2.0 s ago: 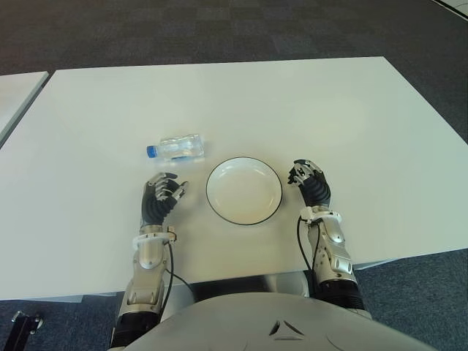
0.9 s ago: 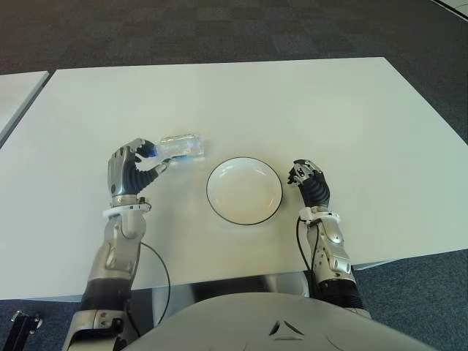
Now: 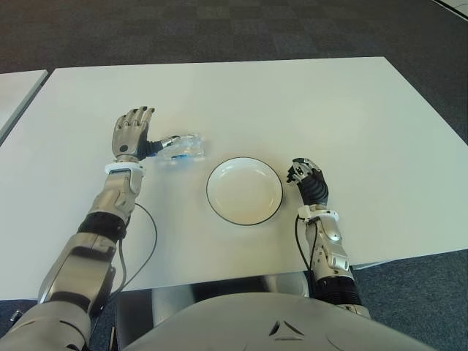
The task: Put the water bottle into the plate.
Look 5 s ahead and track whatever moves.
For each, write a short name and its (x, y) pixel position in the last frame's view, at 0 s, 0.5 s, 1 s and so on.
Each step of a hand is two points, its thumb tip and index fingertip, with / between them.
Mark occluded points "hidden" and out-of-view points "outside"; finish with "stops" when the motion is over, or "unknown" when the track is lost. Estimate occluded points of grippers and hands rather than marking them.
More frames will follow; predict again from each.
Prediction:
clear water bottle with blue cap: (177, 148) (180, 146) (184, 141) (190, 142) (197, 144) (198, 145) (197, 146) (197, 146) (196, 145) (184, 138) (176, 131)
left robot hand: (179, 137)/(154, 109) (189, 145)/(170, 119) (192, 150)/(175, 125) (196, 155)/(184, 128) (201, 160)/(193, 129) (201, 161)/(191, 133) (201, 161)/(188, 136) (202, 160)/(187, 137) (203, 160)/(185, 138) (193, 150)/(174, 134) (186, 142)/(165, 125)

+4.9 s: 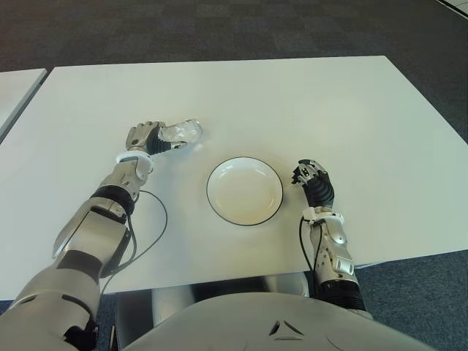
clear water bottle with blue cap: (176, 133) (175, 121) (184, 116) (201, 119) (229, 146) (244, 168) (250, 182) (252, 188) (253, 188) (251, 193) (249, 195)
left robot hand: (186, 144)/(165, 128) (185, 132)/(165, 113) (195, 129)/(173, 105) (209, 135)/(191, 106) (234, 163)/(222, 130) (244, 185)/(239, 150) (247, 197)/(247, 163) (247, 203)/(247, 169) (249, 204)/(249, 170) (245, 206)/(258, 174) (246, 211)/(263, 175)

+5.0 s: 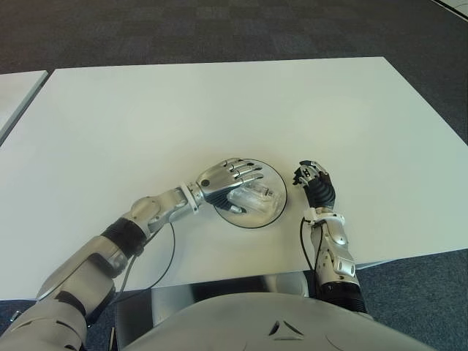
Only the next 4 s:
left robot hand: (246, 211)/(263, 175) (247, 212)/(262, 175) (252, 203)/(260, 162) (237, 188)/(236, 145) (213, 178)/(205, 140) (185, 174)/(180, 149) (179, 176)/(174, 165) (174, 178)/(169, 174) (173, 178)/(167, 175)

